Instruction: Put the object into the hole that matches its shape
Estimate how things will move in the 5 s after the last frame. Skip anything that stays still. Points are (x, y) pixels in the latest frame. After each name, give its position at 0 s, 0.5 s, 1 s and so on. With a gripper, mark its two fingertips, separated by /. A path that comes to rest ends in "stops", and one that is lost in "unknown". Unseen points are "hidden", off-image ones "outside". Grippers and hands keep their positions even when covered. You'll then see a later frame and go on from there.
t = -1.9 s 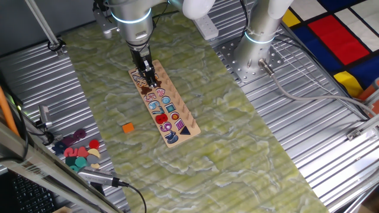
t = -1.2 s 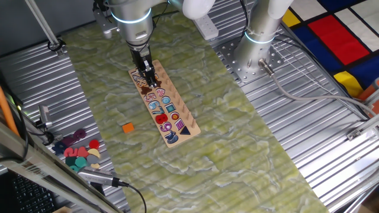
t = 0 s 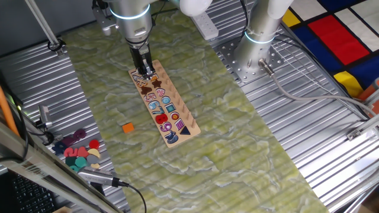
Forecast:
black two-finger gripper: (145, 80)/(152, 79) (144, 80)/(153, 78) (143, 80)/(152, 77) (129, 101)/(136, 98) (123, 112)/(131, 109) (120, 119)/(129, 116) (121, 119)/(130, 116) (122, 122)/(130, 119) (123, 126)/(130, 123) (123, 129)/(130, 126) (125, 130)/(131, 126)

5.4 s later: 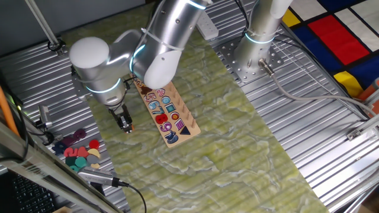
orange square block: (128, 127) (129, 128) (128, 126) (125, 109) (132, 90) (139, 79) (141, 78) (141, 78) (142, 77) stops
black two-finger gripper: (126, 131)/(131, 127) (126, 131)/(132, 127) (125, 129)/(130, 125) (123, 110)/(128, 107) (131, 91)/(135, 88) (138, 80)/(143, 76) (140, 78)/(145, 75) (140, 79)/(145, 75) (141, 78)/(146, 75) stops

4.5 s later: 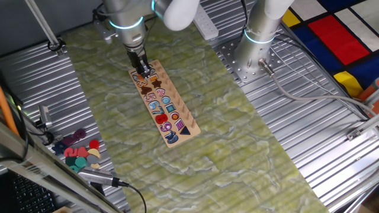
orange square block: (143, 76) (144, 75) (149, 75) (150, 76) (151, 76) stops
black two-finger gripper: (142, 77)/(147, 74) (143, 76)/(147, 73) (147, 76)/(152, 73) (149, 76)/(153, 73) (150, 77)/(155, 74) stops

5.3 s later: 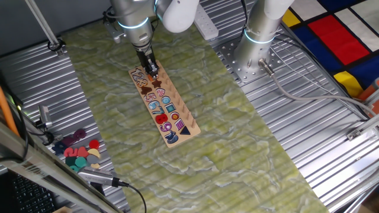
black two-finger gripper: (152, 78)/(156, 75) (152, 78)/(156, 75) (152, 78)/(156, 75) (152, 78)/(156, 75) (152, 78)/(156, 75) (152, 78)/(156, 75) (152, 79)/(157, 75) (149, 79)/(154, 75) (143, 79)/(148, 76) (135, 87)/(141, 84) (129, 104)/(137, 101)

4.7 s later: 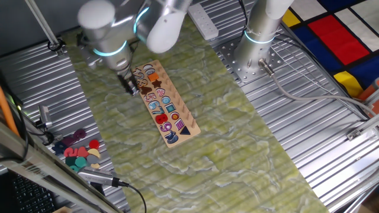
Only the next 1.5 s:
black two-finger gripper: (130, 95)/(136, 92) (129, 111)/(137, 108) (132, 111)/(141, 108) (134, 114)/(143, 111)

